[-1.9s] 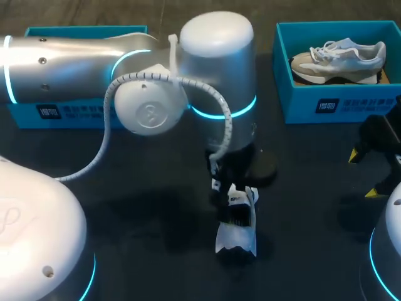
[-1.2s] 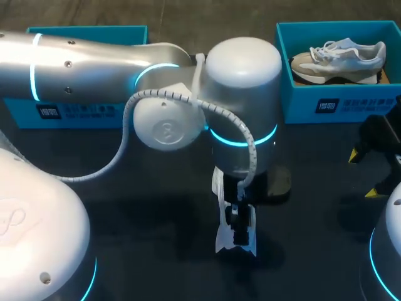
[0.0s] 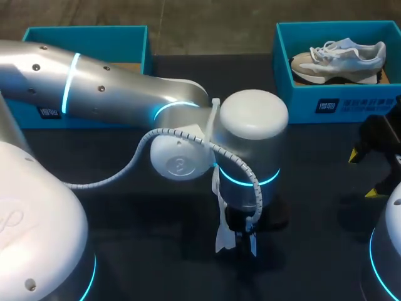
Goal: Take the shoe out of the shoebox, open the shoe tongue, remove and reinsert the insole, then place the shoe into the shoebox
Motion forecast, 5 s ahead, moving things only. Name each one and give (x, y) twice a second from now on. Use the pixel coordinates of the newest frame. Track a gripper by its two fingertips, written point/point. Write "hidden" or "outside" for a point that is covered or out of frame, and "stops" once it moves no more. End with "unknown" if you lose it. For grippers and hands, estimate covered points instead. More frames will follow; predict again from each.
white sneaker with black N logo: (236, 199) (236, 193) (234, 175) (221, 144) (207, 112) (196, 87) (183, 74) (140, 40) (97, 25) (79, 20) (63, 13)
robot's left gripper: (240, 236)/(242, 260) (239, 242)/(241, 252) (236, 228)/(237, 233) (221, 192)/(222, 197) (202, 151)/(203, 156) (191, 122)/(192, 126) (185, 116)/(186, 119) (133, 67)/(133, 71) (85, 51)/(86, 54) (77, 47)/(77, 50) (56, 35)/(57, 37)

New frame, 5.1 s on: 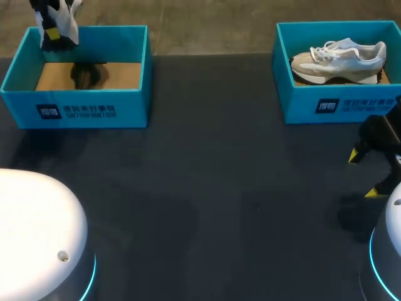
white sneaker with black N logo: (61, 13) (59, 11) (64, 11) (63, 16) (67, 14) (67, 17) (70, 23) (70, 24) (73, 37) (76, 49) (80, 59)
robot's left gripper: (55, 34)/(55, 37) (49, 32)/(49, 35) (40, 31)/(38, 33) (24, 37)/(20, 39) (26, 35)/(22, 37) (15, 29)/(9, 30) (15, 33)/(9, 34) (16, 34)/(10, 35) (18, 39)/(13, 39) (25, 54)/(19, 55) (30, 63)/(25, 63)

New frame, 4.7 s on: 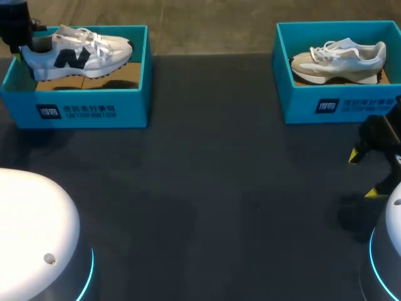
white sneaker with black N logo: (78, 54) (82, 62) (85, 70) (84, 74) (83, 78) (84, 82) (86, 84) (87, 86) stops
robot's left gripper: (26, 58)/(21, 59) (33, 65)/(27, 66) (34, 74)/(29, 75) (32, 77)/(27, 77) (31, 84)/(26, 83) (33, 88)/(28, 87) (38, 91)/(32, 91) (39, 94)/(34, 93) (43, 95)/(33, 95) (54, 87)/(24, 88) (50, 69)/(20, 73)

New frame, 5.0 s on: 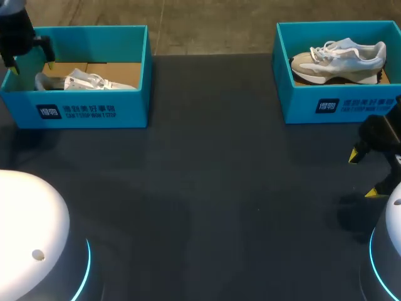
robot's left gripper: (50, 69)/(20, 73) (37, 57)/(4, 60) (30, 56)/outside stops
robot's right gripper: (368, 196)/(353, 165) (368, 196)/(353, 165) (368, 196)/(353, 165) (365, 183)/(358, 154) (359, 149)/(366, 127) (366, 124)/(383, 111) (369, 120)/(384, 108) (375, 94)/(396, 85) (367, 71)/(393, 67) (361, 63)/(387, 59) (362, 46)/(392, 42)

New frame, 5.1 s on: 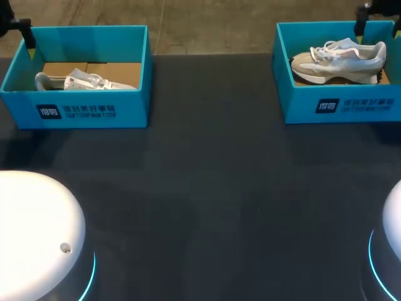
beige and white sneaker: (340, 63) (340, 63) (340, 63) (340, 63) (340, 63) (340, 63) (340, 63) (340, 63) (338, 63) (335, 62) (335, 56)
robot's right gripper: (361, 41)/(392, 36) (362, 39)/(392, 32) (365, 46)/(395, 38) (368, 49)/(392, 43) (371, 53)/(389, 48) (372, 59)/(391, 54) (370, 64)/(391, 60) (370, 67)/(387, 64) (373, 68)/(385, 66) (376, 66)/(381, 65) (376, 56)/(381, 55)

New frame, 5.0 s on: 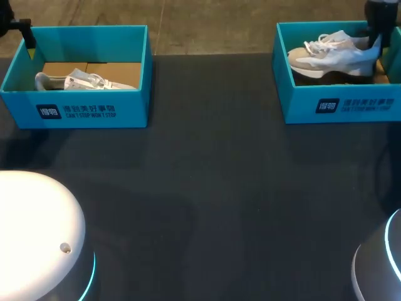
beige and white sneaker: (335, 56) (340, 41) (345, 19) (338, 13) (330, 7) (313, 28) (303, 46) (293, 61) (275, 84) (259, 108) (242, 132)
robot's right gripper: (376, 56)/(381, 55) (384, 39)/(389, 38) (394, 17)/(399, 16) (397, 3)/outside (385, 7)/(390, 7) (365, 42)/(371, 41) (362, 54)/(368, 54) (353, 63)/(359, 63) (327, 101)/(333, 102) (321, 109)/(327, 110) (309, 126)/(315, 127)

